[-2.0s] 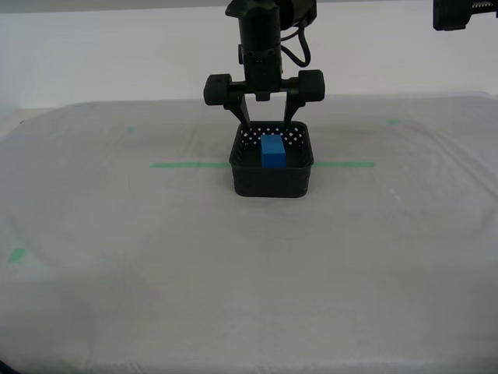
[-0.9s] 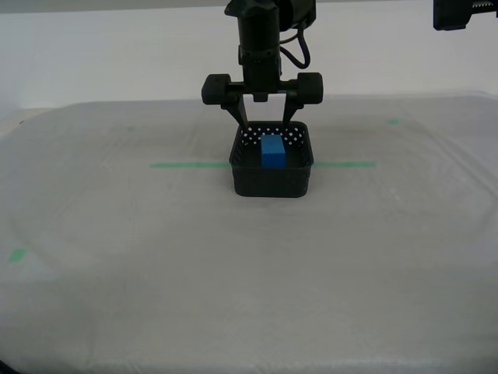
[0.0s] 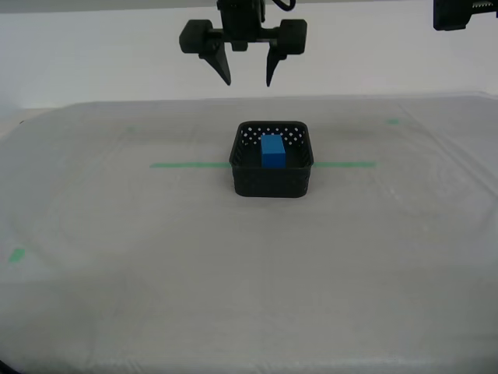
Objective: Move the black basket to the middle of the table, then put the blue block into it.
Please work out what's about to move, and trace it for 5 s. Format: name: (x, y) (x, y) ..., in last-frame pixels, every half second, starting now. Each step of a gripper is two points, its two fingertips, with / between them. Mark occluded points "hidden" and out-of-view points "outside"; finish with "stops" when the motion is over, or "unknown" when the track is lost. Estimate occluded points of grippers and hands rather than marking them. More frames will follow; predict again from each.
left gripper: (230, 85)/(268, 87) (211, 55)/(251, 59) (181, 54)/(223, 61) (159, 51)/(201, 58) (139, 39)/(181, 46) (117, 38)/(159, 43) (97, 54)/(141, 57) (79, 67)/(125, 69) stops

